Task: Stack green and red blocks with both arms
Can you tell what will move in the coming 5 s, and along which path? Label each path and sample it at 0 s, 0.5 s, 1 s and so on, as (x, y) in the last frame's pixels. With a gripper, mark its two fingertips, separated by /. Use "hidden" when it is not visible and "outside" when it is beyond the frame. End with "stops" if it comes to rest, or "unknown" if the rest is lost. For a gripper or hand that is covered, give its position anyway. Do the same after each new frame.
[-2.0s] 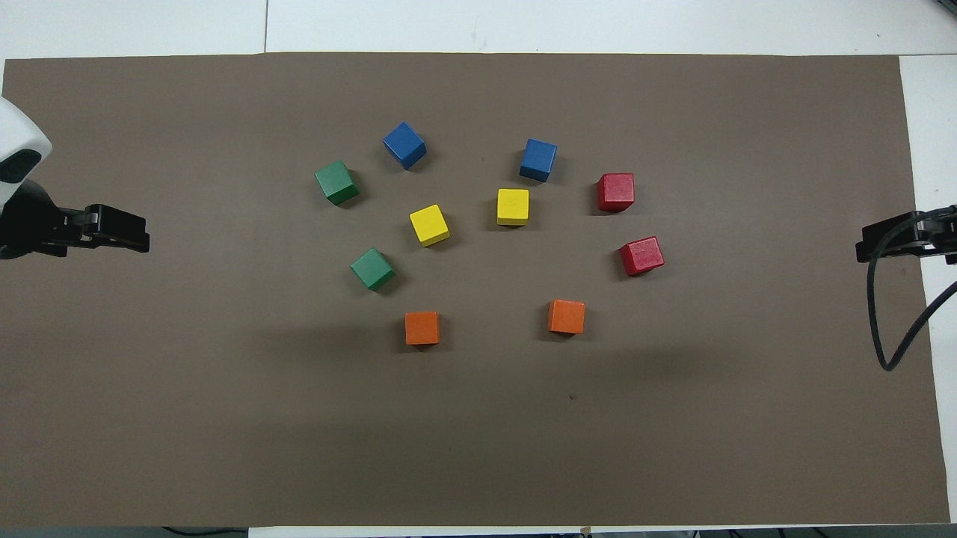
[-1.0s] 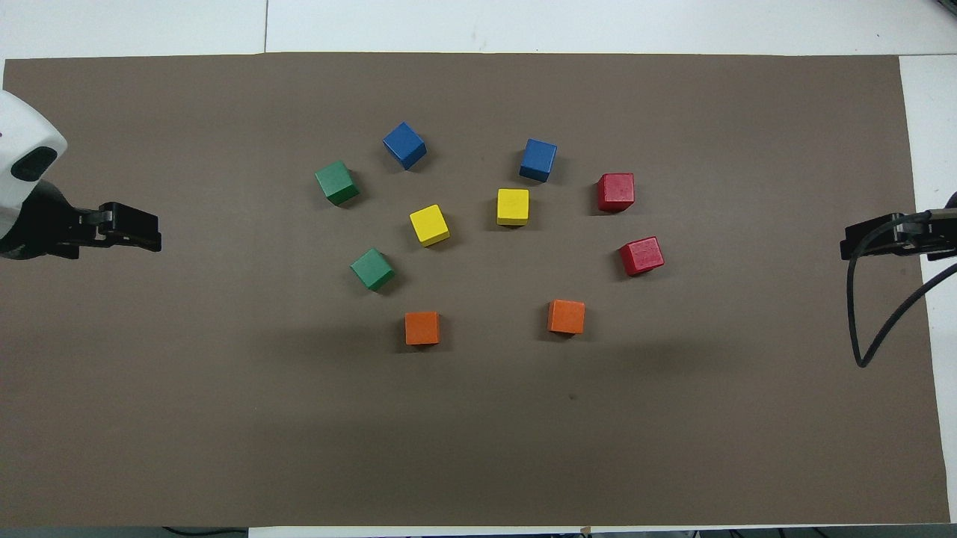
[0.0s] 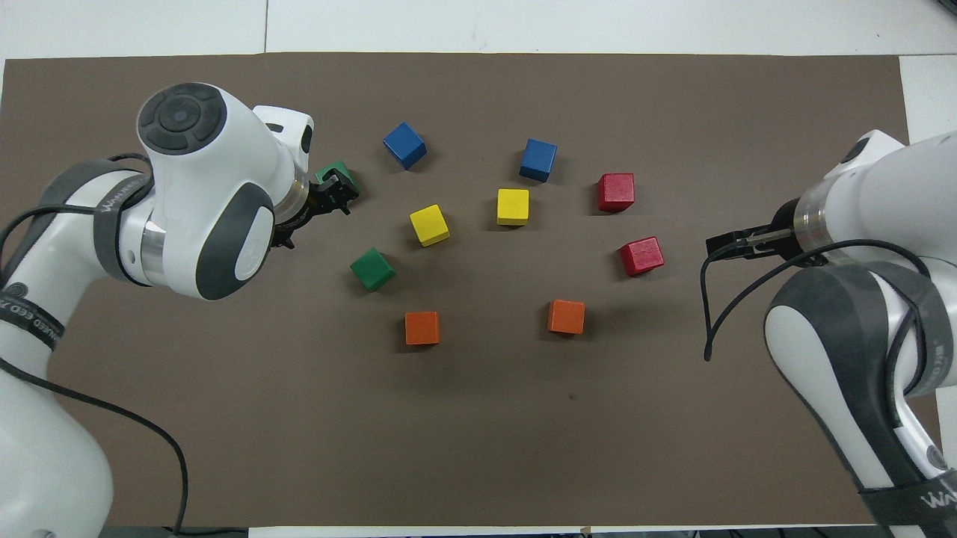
green block: (372, 269) (372, 269) (372, 269) (372, 269) (373, 270) (374, 271) (319, 257) (204, 239) (159, 228) (170, 228) (174, 229)
red block: (641, 256) (641, 256) (641, 256) (641, 256) (641, 256) (641, 256) (642, 257) (688, 230) (760, 224) (797, 251) (786, 262)
robot's left gripper: (341, 208)/(291, 240) (378, 227)/(333, 260) (380, 235)/(336, 267) (389, 245)/(347, 276) (390, 247)/(347, 277) (390, 251)/(348, 281) (363, 254)/(336, 270) (198, 232)/(164, 238) (188, 225)/(157, 226) stops
robot's right gripper: (785, 241)/(718, 250) (735, 239)/(674, 251) (695, 233)/(639, 244) (678, 229)/(625, 239) (662, 235)/(611, 245) (666, 242)/(616, 251) (663, 246)/(618, 254) (686, 223)/(655, 225) (793, 215)/(759, 214) (813, 243)/(780, 246) (799, 255)/(768, 259)

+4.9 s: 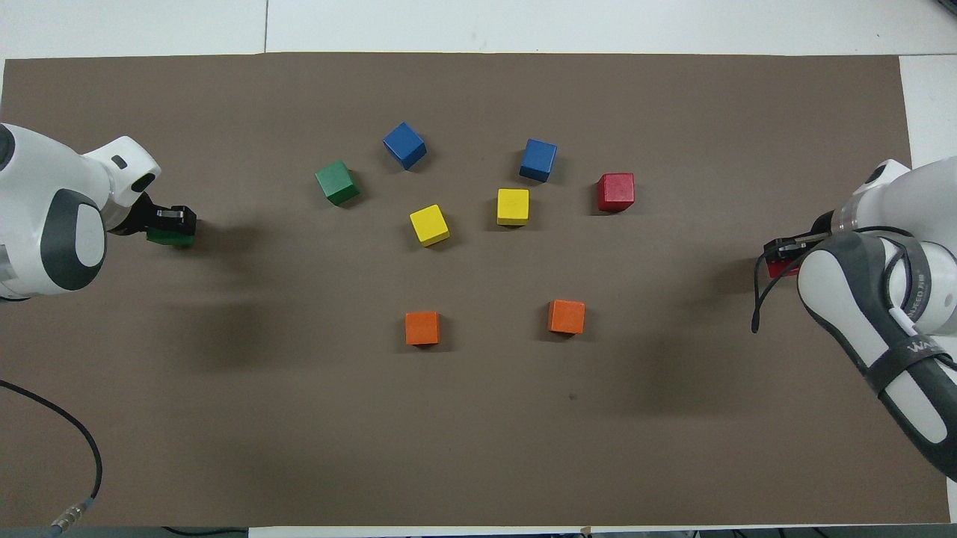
green block: (338, 182) (338, 182) (338, 182) (338, 182) (338, 182) (338, 182) (338, 182) (334, 183) (303, 184) (224, 194) (135, 207)
robot's left gripper: (187, 227)/(156, 227) (195, 224)/(145, 226) (193, 195)/(138, 203) (279, 164)/(229, 188) (329, 152)/(282, 177) (349, 151)/(303, 177) (350, 161)/(305, 186) (356, 169)/(312, 195) (332, 183)/(306, 198) (225, 181)/(191, 189) (145, 205)/(110, 205)
robot's right gripper: (803, 252)/(771, 255) (795, 260)/(764, 264) (790, 258)/(760, 262) (787, 258)/(757, 262) (799, 257)/(749, 261) (808, 245)/(754, 250) (789, 180)/(727, 186) (699, 162)/(640, 169) (666, 166)/(611, 170) (663, 168)/(609, 170) (650, 183)/(598, 186)

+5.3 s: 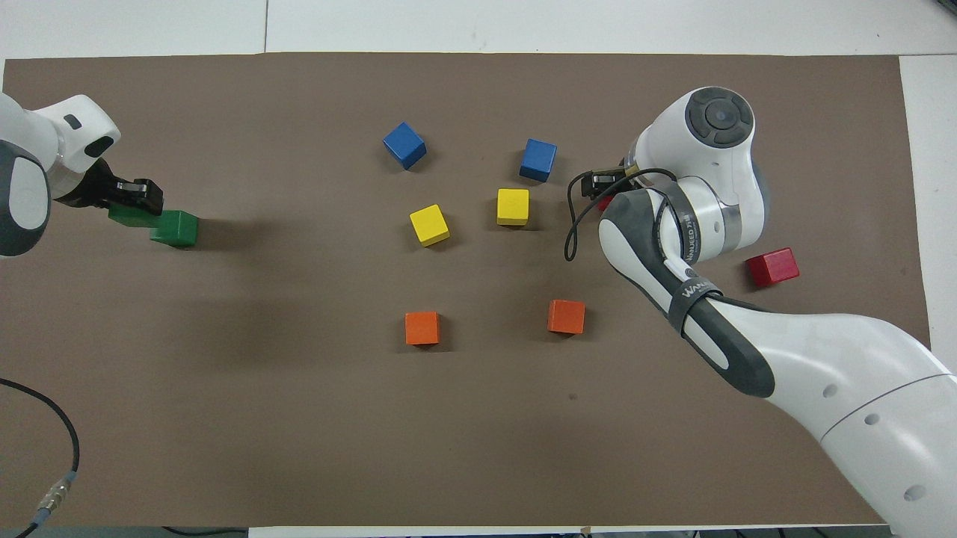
green block: (135, 209) (143, 218) (146, 218) (150, 218) stops
red block: (616, 191) (617, 187) (653, 168) (761, 190) (790, 237) (792, 254) (793, 265) stops
robot's left gripper: (153, 207)/(120, 206) (160, 213)/(128, 215) (163, 213)/(131, 215) (166, 214)/(134, 216) (168, 214)/(136, 216) (169, 215)/(137, 216) (169, 216)/(138, 218) (170, 217)/(138, 218) (171, 214)/(135, 216) (177, 212)/(122, 215) (162, 217)/(105, 220)
robot's right gripper: (643, 190)/(595, 192) (632, 193)/(603, 193) (703, 163)/(669, 163) (775, 192)/(741, 197) (808, 238)/(775, 246) (806, 257)/(775, 266) (811, 271)/(780, 281) stops

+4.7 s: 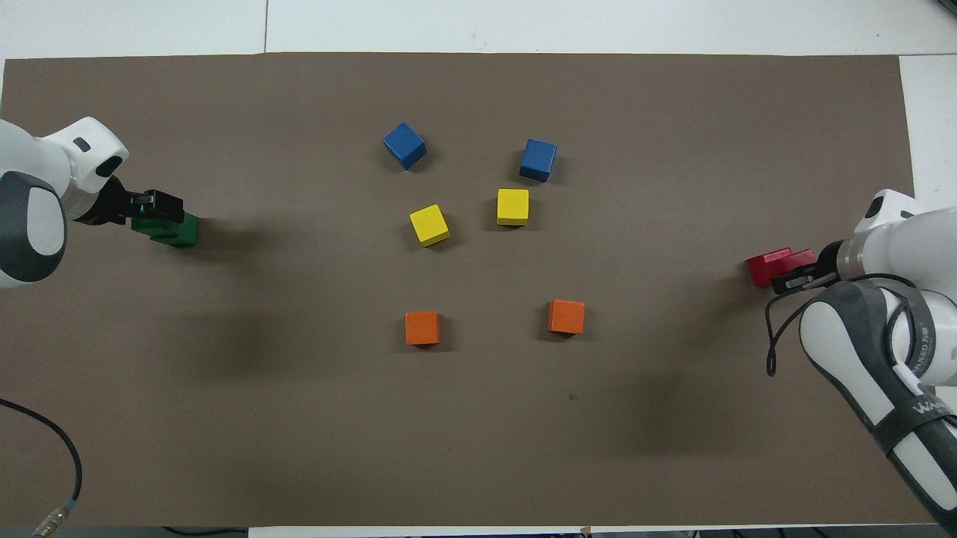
robot's left gripper: (176, 214)/(121, 217) (144, 222)/(83, 224) (91, 261)/(19, 265) (75, 280)/(1, 284) (99, 266)/(24, 266) (94, 267)/(18, 269) (98, 266)/(24, 270) (137, 257)/(59, 258) (153, 247)/(75, 248) (161, 235)/(83, 235) (161, 234)/(83, 235)
robot's right gripper: (809, 270)/(779, 280) (809, 270)/(778, 280) (809, 270)/(778, 280) (809, 270)/(778, 280) (809, 270)/(778, 280) (823, 265)/(770, 282) (824, 263)/(771, 281) (860, 223)/(796, 238) outside/(896, 252) outside/(889, 256) outside/(895, 250)

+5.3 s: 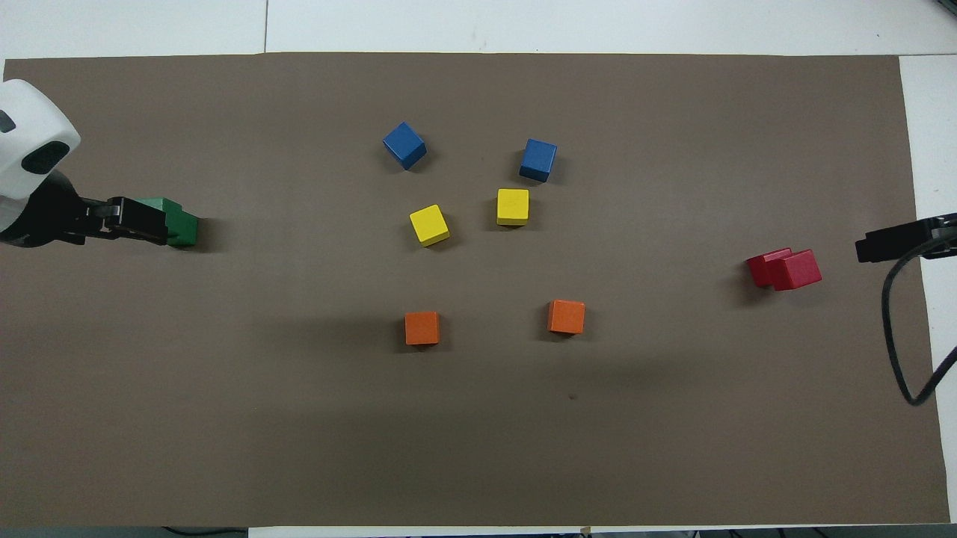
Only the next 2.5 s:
robot's right gripper: (949, 240)/(863, 251) outside/(877, 251) outside/(879, 260) outside/(880, 261) outside/(881, 261) outside/(895, 260)

